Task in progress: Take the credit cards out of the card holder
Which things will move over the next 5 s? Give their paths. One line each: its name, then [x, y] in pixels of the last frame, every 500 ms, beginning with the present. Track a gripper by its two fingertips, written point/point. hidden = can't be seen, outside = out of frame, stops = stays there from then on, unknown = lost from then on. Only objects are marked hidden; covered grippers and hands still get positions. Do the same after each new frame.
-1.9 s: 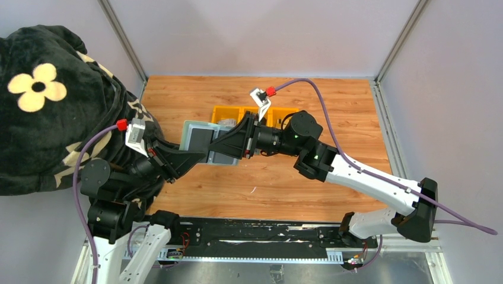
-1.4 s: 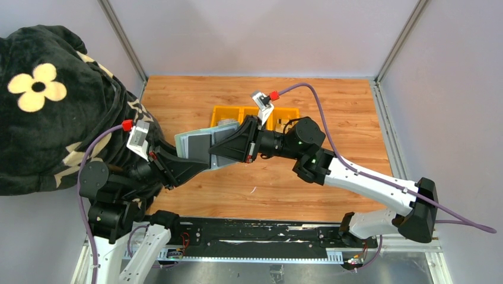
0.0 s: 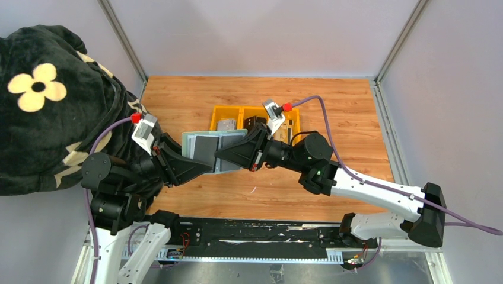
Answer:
robot's right gripper: [216, 152]/[216, 152] [222, 157]/[222, 157] [217, 165]/[216, 163] [226, 172]/[223, 166] [217, 167]/[213, 160] [210, 164]/[210, 164] [212, 166]/[212, 166] [218, 166]/[216, 163] [214, 160]/[213, 158] [213, 159]/[213, 159] [221, 162]/[221, 162]

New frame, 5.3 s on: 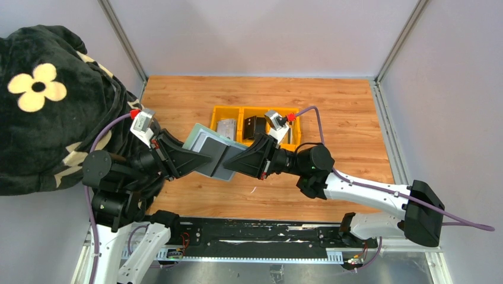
robot's right gripper: [224, 164]/[224, 164] [224, 164]/[221, 160] [217, 162]/[214, 157] [214, 161]/[214, 161] [218, 164]/[218, 164] [222, 165]/[222, 165] [224, 161]/[224, 161] [236, 162]/[236, 162] [225, 164]/[221, 158] [216, 160]/[216, 160] [214, 163]/[214, 163]

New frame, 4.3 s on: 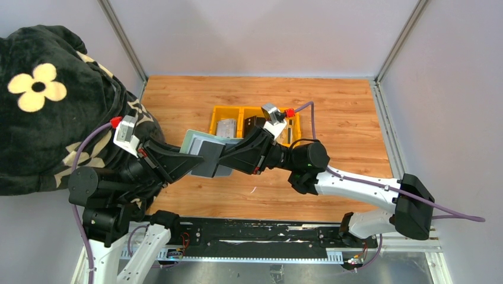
pale green card holder: [211, 154] [209, 156] [207, 158] [210, 159] [214, 159] [214, 158] [212, 158] [210, 165] [209, 167] [209, 163] [205, 159]
dark credit card: [207, 159] [206, 161] [205, 164] [207, 164] [210, 164] [207, 162] [207, 161] [203, 170] [201, 173] [200, 170] [197, 166]
robot's left gripper: [204, 155]/[204, 157] [207, 158]/[207, 163] [206, 160]/[206, 162] [207, 159]/[207, 162] [206, 155]/[206, 157] [205, 154]/[205, 155] [204, 153]/[204, 155] [207, 161]/[207, 169] [210, 165]/[209, 167] [207, 159]/[208, 161] [204, 157]/[204, 159]
robot's right gripper: [218, 160]/[217, 158] [213, 163]/[213, 163] [216, 164]/[214, 163] [217, 163]/[217, 163] [220, 162]/[220, 162] [229, 166]/[229, 166] [221, 166]/[218, 161] [210, 167]/[210, 167] [216, 170]/[216, 170] [217, 173]/[214, 167] [209, 172]/[207, 168]

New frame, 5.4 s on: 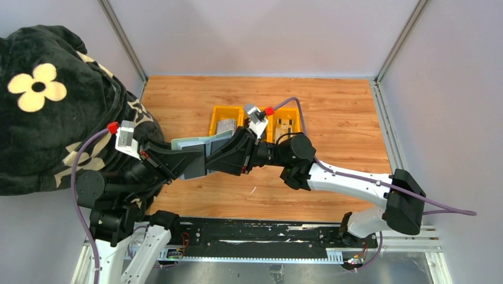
pale green card holder: [203, 155] [202, 149] [201, 143] [200, 144] [199, 144] [201, 146] [204, 147] [207, 160] [210, 172] [215, 174] [218, 174]
dark credit card: [194, 162] [194, 156] [193, 150] [193, 151] [193, 153] [192, 154] [191, 155] [193, 166] [194, 176] [202, 178] [206, 178]
robot's left gripper: [203, 149]/[204, 152] [203, 136]/[205, 140] [204, 135]/[205, 139] [209, 143]/[209, 146] [211, 144]/[210, 147] [211, 149]/[210, 152] [209, 148]/[209, 151] [209, 158]/[210, 161] [213, 174]/[213, 177] [211, 175]/[211, 187] [211, 178]/[210, 182]
robot's right gripper: [205, 167]/[203, 163] [201, 151]/[200, 149] [206, 154]/[202, 149] [210, 162]/[205, 157] [211, 166]/[203, 153] [206, 170]/[202, 159] [208, 179]/[205, 168] [224, 171]/[225, 148] [215, 180]/[214, 152] [222, 172]/[222, 171] [229, 173]/[229, 172]

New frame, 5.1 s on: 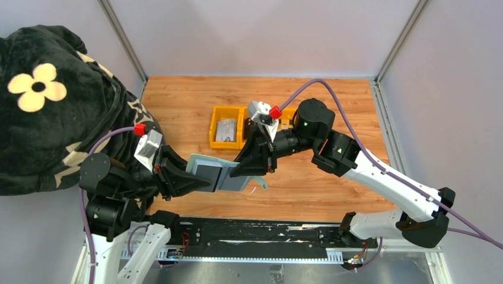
pale green card holder: [219, 173] [215, 163] [214, 156] [212, 159] [211, 157] [211, 150] [208, 149] [207, 148] stops
dark credit card: [207, 178] [207, 167] [207, 160] [207, 162] [206, 159] [205, 154] [203, 152] [201, 149] [199, 148] [197, 146] [202, 146]
robot's left gripper: [211, 177]/[210, 181] [211, 159]/[212, 162] [211, 158]/[212, 160] [211, 162]/[212, 165] [211, 159]/[212, 161] [212, 153]/[212, 155] [214, 154]/[214, 159] [213, 151]/[213, 156] [211, 146]/[211, 150] stops
robot's right gripper: [230, 175]/[228, 170] [241, 157]/[243, 138] [229, 168]/[228, 158] [222, 168]/[221, 161] [218, 166]/[215, 161] [216, 159]/[213, 156] [214, 163]/[209, 159] [213, 161]/[209, 157] [209, 159]/[205, 155] [206, 166]/[200, 158] [204, 165]/[202, 162]

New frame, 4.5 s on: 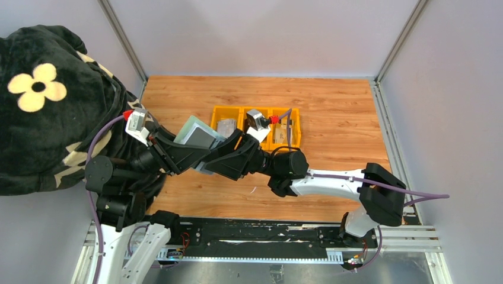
pale green card holder: [201, 145] [205, 147] [208, 149] [212, 151] [214, 150] [214, 149] [215, 149] [216, 152] [219, 169] [225, 178] [245, 178]
dark credit card: [197, 146] [202, 146] [207, 147] [211, 152] [212, 155] [219, 158] [235, 182] [259, 228] stops
robot's left gripper: [209, 144]/[209, 148] [209, 143]/[209, 147] [209, 145]/[209, 149] [207, 146]/[208, 148] [208, 143]/[208, 144] [207, 141]/[207, 142] [206, 140]/[207, 141] [210, 146]/[211, 148] [214, 163]/[215, 166] [204, 156]/[216, 177] [184, 142]/[203, 160]
robot's right gripper: [205, 167]/[199, 160] [204, 164]/[202, 161] [206, 157]/[206, 157] [212, 164]/[212, 164] [215, 166]/[215, 166] [219, 169]/[216, 164] [216, 162]/[216, 162] [238, 160]/[241, 141] [223, 173]/[223, 170] [231, 181]/[231, 181] [243, 182]/[253, 176]

